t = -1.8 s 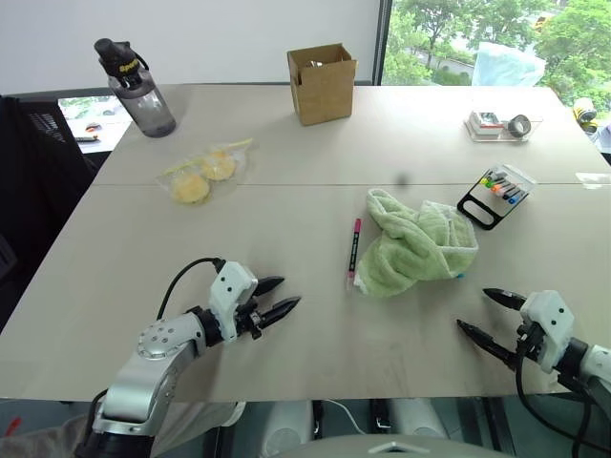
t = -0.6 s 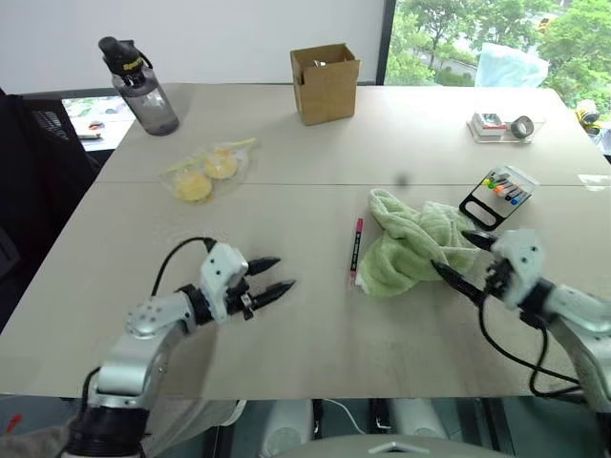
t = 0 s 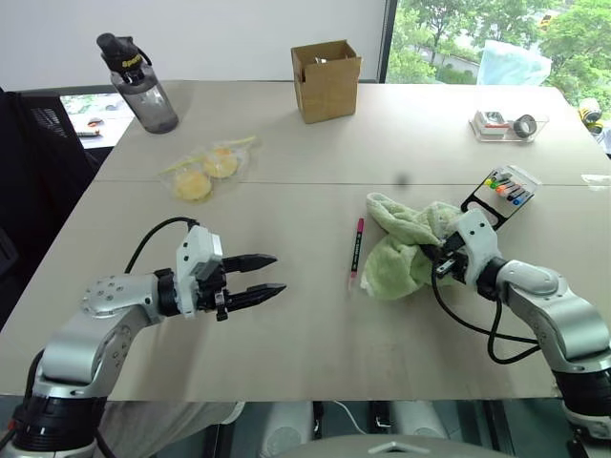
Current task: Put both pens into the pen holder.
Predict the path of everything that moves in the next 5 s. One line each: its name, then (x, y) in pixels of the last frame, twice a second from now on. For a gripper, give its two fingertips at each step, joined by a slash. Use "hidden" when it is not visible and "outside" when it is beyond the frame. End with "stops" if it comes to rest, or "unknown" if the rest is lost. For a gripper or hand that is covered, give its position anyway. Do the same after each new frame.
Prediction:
green towel: (415, 245) (418, 219) (576, 167) (586, 294) stops
black pen with blue cap: hidden (451, 245) (451, 245) (451, 245) (451, 245) (451, 245) (444, 244) (408, 240) (372, 236) (356, 239) (351, 251)
left gripper: (278, 259)/(286, 285) (285, 232)/(295, 260) (309, 219)/(317, 251) (317, 219)/(324, 250) (313, 220)/(321, 251) (310, 222)/(319, 252) (310, 218)/(320, 246) (321, 208)/(330, 225) (332, 197)/(341, 204) (340, 199)/(347, 201) (347, 213)/(353, 219)
right gripper: (428, 239)/(418, 245) (441, 200)/(435, 204) outside outside outside outside (447, 243)/(441, 248) (412, 240)/(406, 247) (377, 237)/(371, 246) (360, 239)/(354, 249) (351, 249)/(345, 258)

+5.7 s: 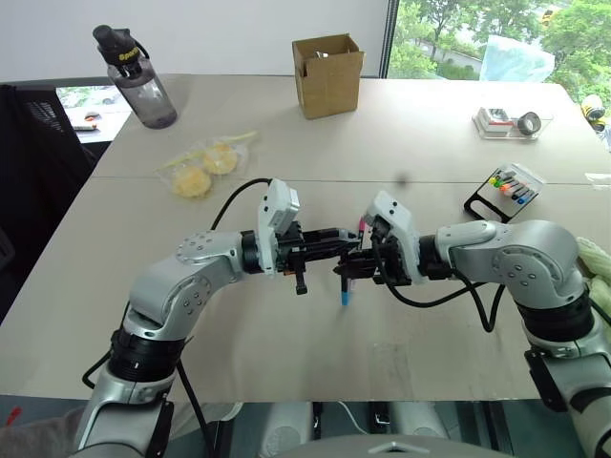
black pen with blue cap: (345, 267) (397, 240) (503, 167) (516, 177) (513, 181) stops
black pen with pink cap: (357, 254) (357, 254) (357, 254) (357, 254) (357, 254) (357, 254) (357, 254) (357, 254) (357, 254) (356, 251) (371, 240)
left gripper: (355, 234)/(361, 242) (344, 195)/(361, 222) (357, 180)/(376, 212) (360, 178)/(378, 213) (363, 178)/(380, 214) (364, 182)/(381, 218) (362, 225)/(387, 248) (351, 243)/(379, 250) (348, 247)/(368, 251) (354, 248)/(362, 252) (368, 239)/(374, 242)
right gripper: (340, 261)/(333, 270) (392, 230)/(386, 241) (493, 154)/(485, 165) (512, 161)/(503, 175) (510, 157)/(495, 184) (525, 142)/(493, 182) (474, 214)/(450, 250) (465, 241)/(440, 275) (469, 244)/(443, 277) (468, 245)/(443, 278) (461, 236)/(435, 264)

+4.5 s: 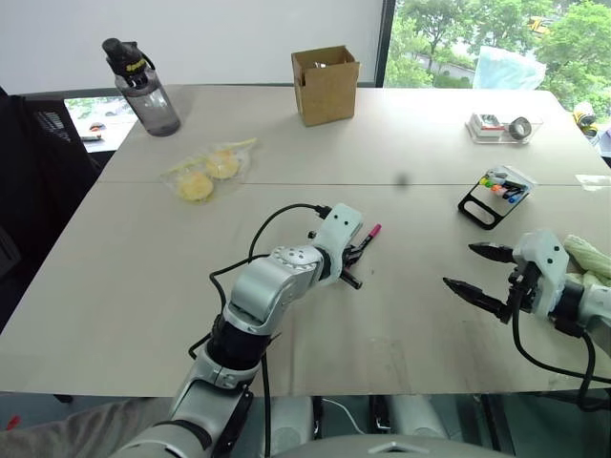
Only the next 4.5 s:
black pen with pink cap: (356, 251) (371, 240) (402, 219) (403, 220) (485, 158) (504, 162) (506, 176) (507, 189) (516, 188) (518, 188)
left gripper: (354, 248)/(362, 252) (368, 239)/(374, 242) (396, 220)/(401, 224) (397, 221)/(402, 225) (376, 192)/(393, 212) (385, 182)/(403, 204) (387, 187)/(406, 211) (387, 190)/(406, 216) (387, 188)/(407, 215) (379, 191)/(398, 218)
right gripper: (468, 245)/(443, 278) (461, 236)/(435, 264) (451, 191)/(432, 200) (406, 195)/(399, 198) (484, 142)/(470, 152) (498, 141)/(486, 151) (496, 156)/(485, 166) (494, 171)/(485, 181) (521, 162)/(493, 190) (524, 129)/(481, 167)

